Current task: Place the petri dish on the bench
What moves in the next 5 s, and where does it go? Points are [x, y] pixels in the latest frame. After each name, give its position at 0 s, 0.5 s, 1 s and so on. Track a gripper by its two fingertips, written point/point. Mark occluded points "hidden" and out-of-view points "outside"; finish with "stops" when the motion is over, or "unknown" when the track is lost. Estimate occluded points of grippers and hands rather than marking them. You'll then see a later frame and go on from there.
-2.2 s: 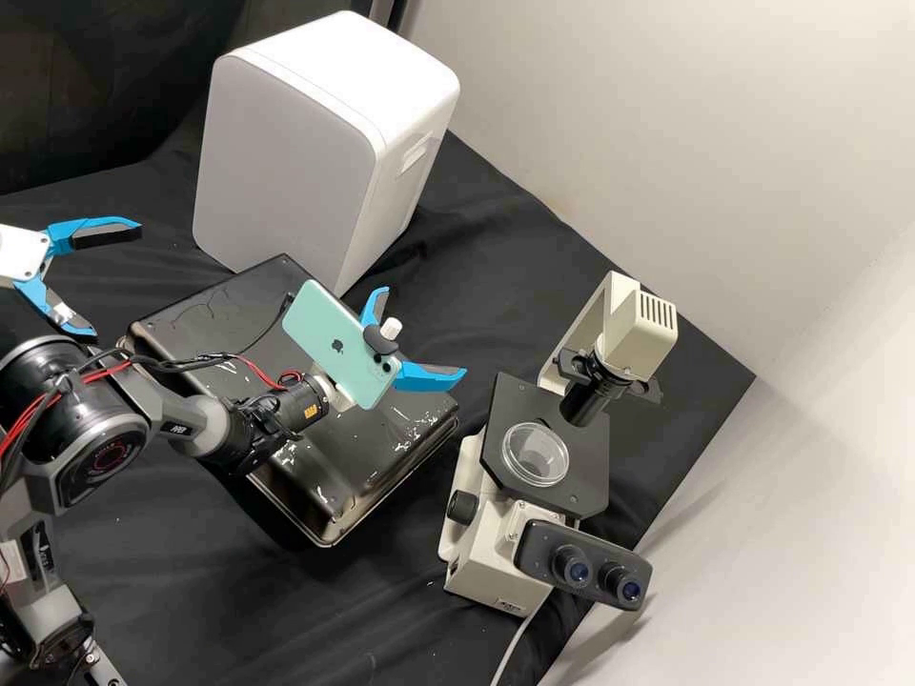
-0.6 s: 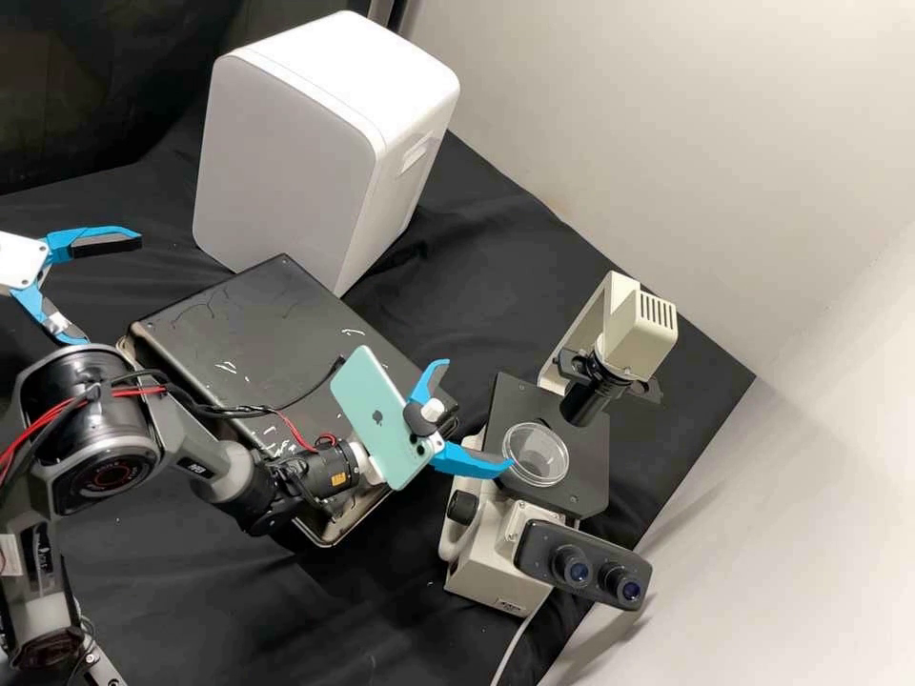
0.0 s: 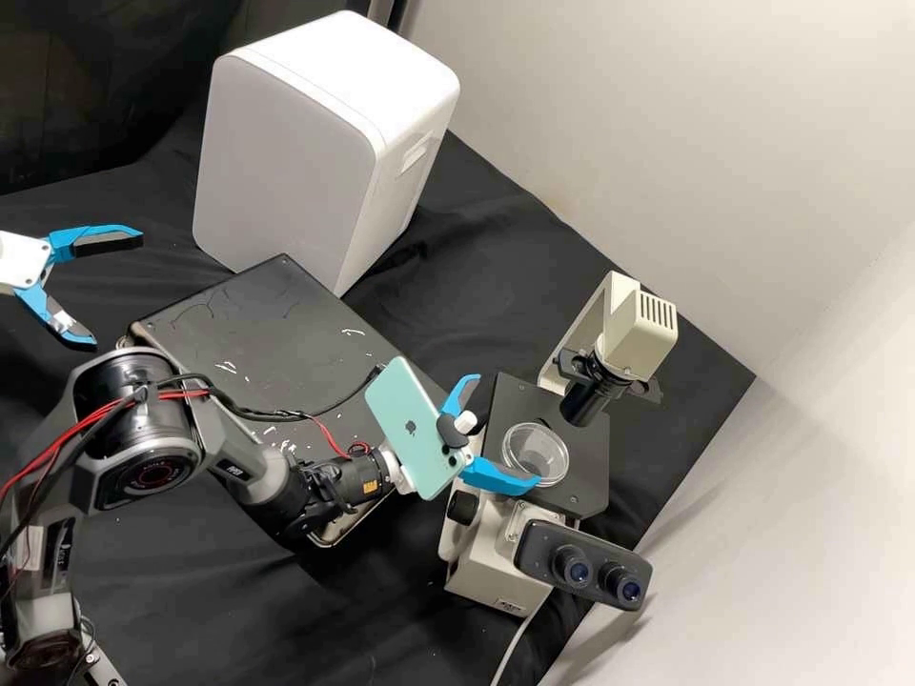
right gripper: [480, 376]/[542, 479] [495, 378]/[560, 478] [508, 380]/[572, 476] [509, 380]/[573, 475] [514, 379]/[581, 471] [519, 377]/[588, 467] [519, 377]/[588, 467] [518, 377]/[581, 477] [518, 377]/[580, 479] [531, 381]/[591, 484] [537, 383]/[595, 486]

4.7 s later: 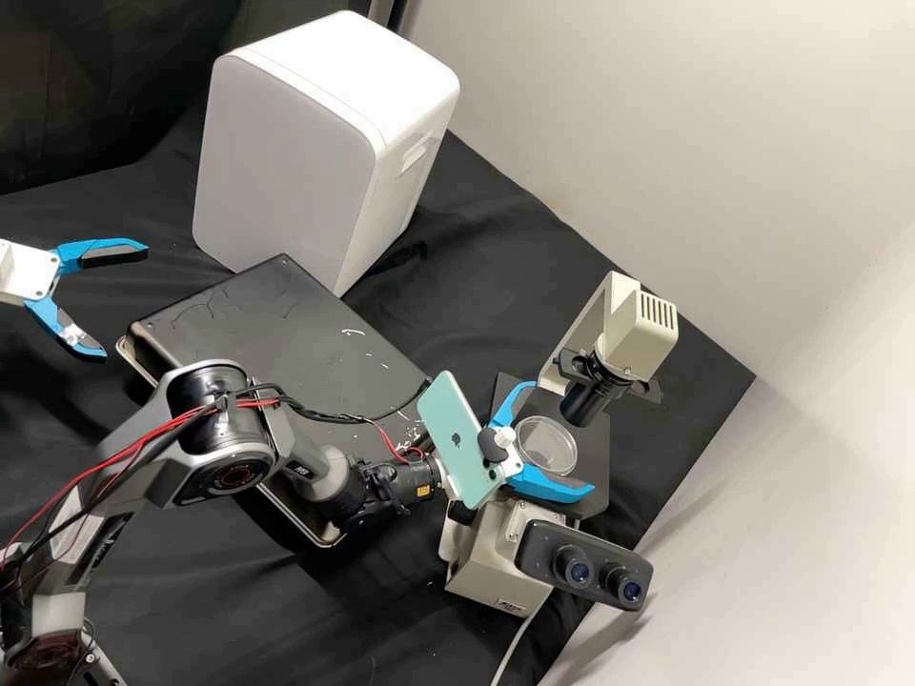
clear petri dish: [545, 447] [545, 447] [545, 447] [544, 445] [543, 443] [545, 438] [533, 428] [525, 423] [513, 422] stops
left gripper: [149, 250]/[107, 357] [149, 247]/[109, 353] [149, 246]/[109, 353] [149, 246]/[109, 353] [149, 247]/[109, 354] [149, 247]/[109, 354] [149, 249]/[110, 354] [150, 253]/[113, 358] [153, 270]/[113, 379] stops
right gripper: [536, 383]/[595, 486] [537, 383]/[595, 486] [546, 390]/[595, 477] [555, 396]/[591, 466] [555, 396]/[592, 467] [545, 391]/[595, 482] [530, 381]/[582, 482] [521, 376]/[577, 476] [511, 372]/[564, 481] [503, 374]/[553, 488] [497, 375]/[551, 483]

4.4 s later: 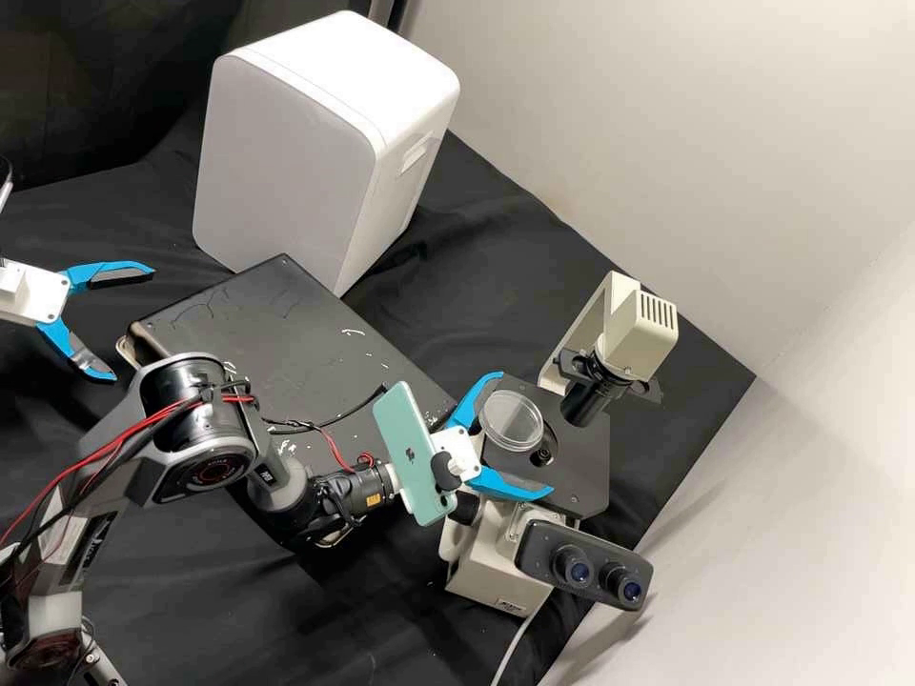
clear petri dish: [510, 420] [510, 420] [510, 420] [510, 420] [510, 420] [510, 420] [510, 420] [514, 423] [520, 428] [524, 433] [527, 436]
right gripper: [503, 374]/[553, 489] [498, 375]/[551, 483] [492, 375]/[549, 477] [480, 376]/[542, 470] [475, 369]/[539, 460] [476, 367]/[542, 458] [489, 374]/[551, 470] [501, 381]/[557, 479] [508, 385]/[559, 483] stops

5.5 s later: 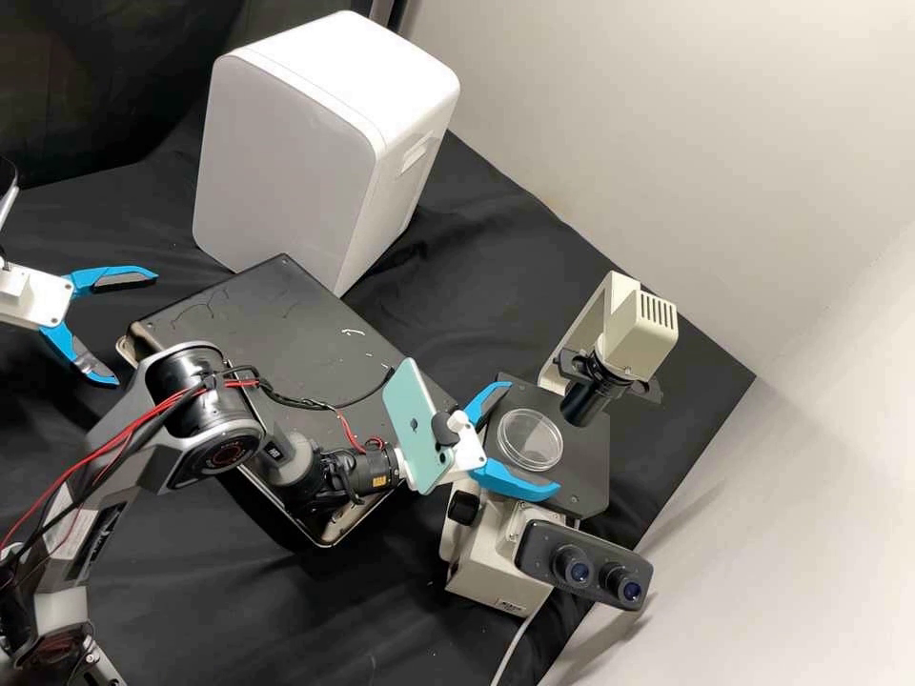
right gripper: [512, 384]/[559, 486] [511, 384]/[559, 488] [510, 383]/[559, 489] [499, 379]/[555, 481] [493, 376]/[549, 479] [496, 375]/[553, 478] [502, 374]/[560, 476] [507, 376]/[563, 472] [511, 379]/[562, 467] [515, 382]/[561, 461] [521, 385]/[560, 455]

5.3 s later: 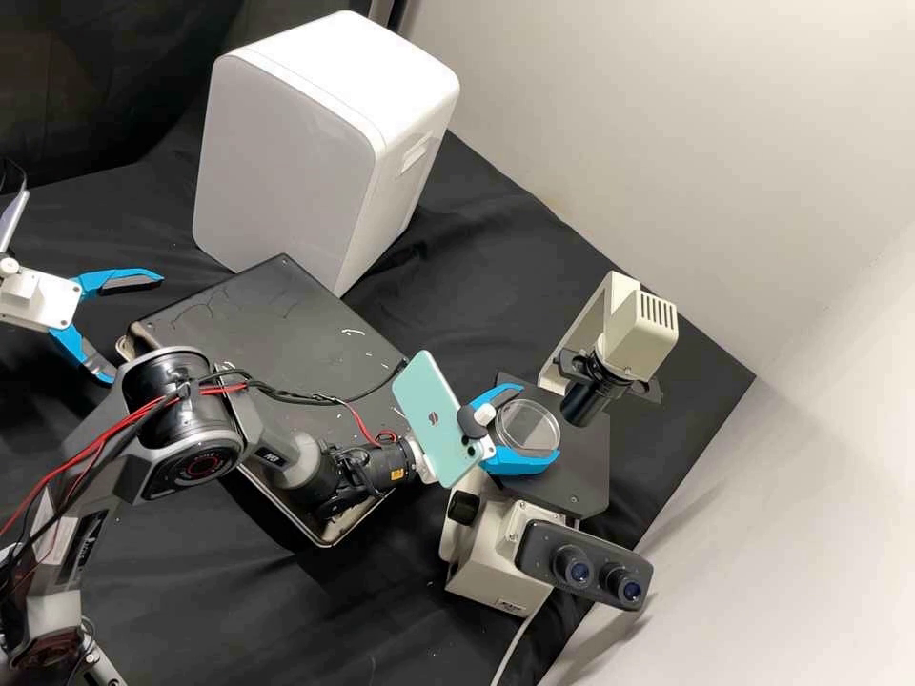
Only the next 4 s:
clear petri dish: [528, 429] [528, 429] [526, 429] [514, 424] [501, 419] [478, 406] [441, 387] [416, 382] [391, 377]
right gripper: [525, 387]/[559, 452] [525, 387]/[559, 452] [523, 387]/[558, 450] [510, 383]/[545, 448] [497, 378]/[533, 444] [475, 366]/[510, 431] [438, 347]/[474, 411] [411, 344]/[450, 404] [384, 340]/[426, 398]

